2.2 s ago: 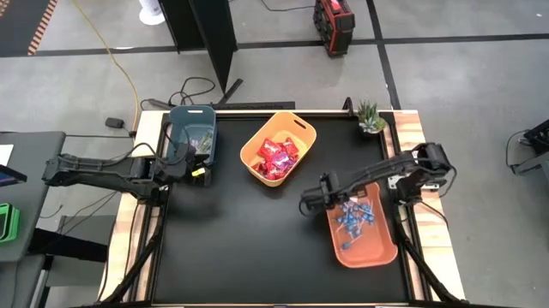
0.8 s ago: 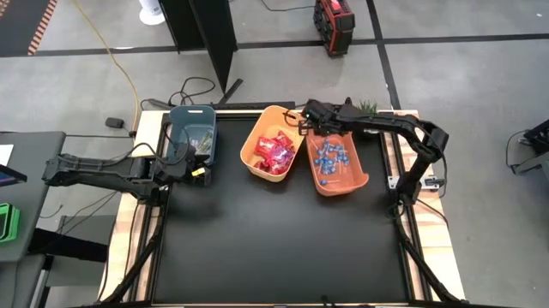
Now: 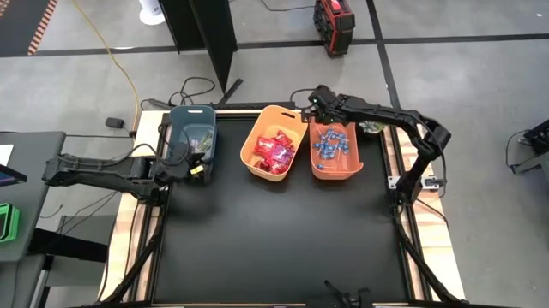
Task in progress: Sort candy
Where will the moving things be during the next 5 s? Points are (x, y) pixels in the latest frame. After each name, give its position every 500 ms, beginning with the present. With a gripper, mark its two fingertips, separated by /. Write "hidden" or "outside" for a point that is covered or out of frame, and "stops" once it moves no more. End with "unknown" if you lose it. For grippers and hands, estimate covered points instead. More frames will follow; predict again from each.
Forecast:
orange bin with blue lollipops: (335, 145) (333, 145) (325, 144) (320, 143) (315, 143) (313, 143) (312, 143) (299, 146) (291, 144) (289, 144) (285, 146)
yellow bin with red candies: (274, 144) (271, 144) (266, 142) (264, 141) (263, 140) (263, 140) (263, 140) (251, 138) (243, 137) (241, 137) (237, 137)
robot's right gripper: (316, 116)/(318, 116) (308, 124)/(313, 123) (299, 129)/(302, 129) (286, 125)/(289, 125) (310, 124)/(313, 124) (343, 135)/(343, 135) (335, 146)/(335, 146) (320, 149)/(320, 149) (309, 144)/(309, 144) (309, 136)/(309, 136) (303, 135)/(303, 135)

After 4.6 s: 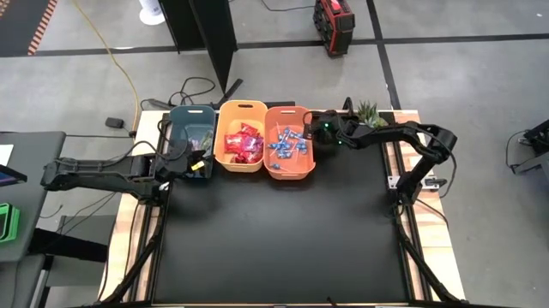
robot's left gripper: (206, 151)/(215, 155) (211, 154)/(218, 160) (212, 156)/(220, 161) (212, 156)/(219, 161) (212, 155)/(219, 160) (211, 155)/(219, 160) (211, 155)/(219, 160) (210, 158)/(218, 163) (214, 154)/(216, 157) (205, 168)/(205, 168) (217, 191)/(217, 191)
robot's right gripper: (308, 135)/(308, 135) (303, 135)/(303, 135) (305, 123)/(305, 123) (288, 148)/(288, 148) (293, 192)/(293, 192) (278, 186)/(278, 186) (284, 183)/(284, 183) (290, 188)/(290, 188) (296, 177)/(296, 177) (317, 167)/(317, 167) (325, 182)/(325, 182)

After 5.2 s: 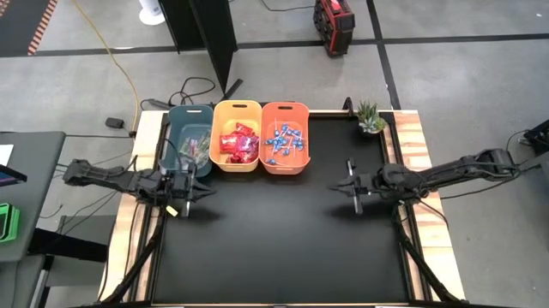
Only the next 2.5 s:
robot's left gripper: (217, 192)/(217, 192) (209, 196)/(209, 196) (207, 203)/(207, 203) stops
robot's right gripper: (327, 187)/(327, 187) (345, 190)/(345, 190) stops

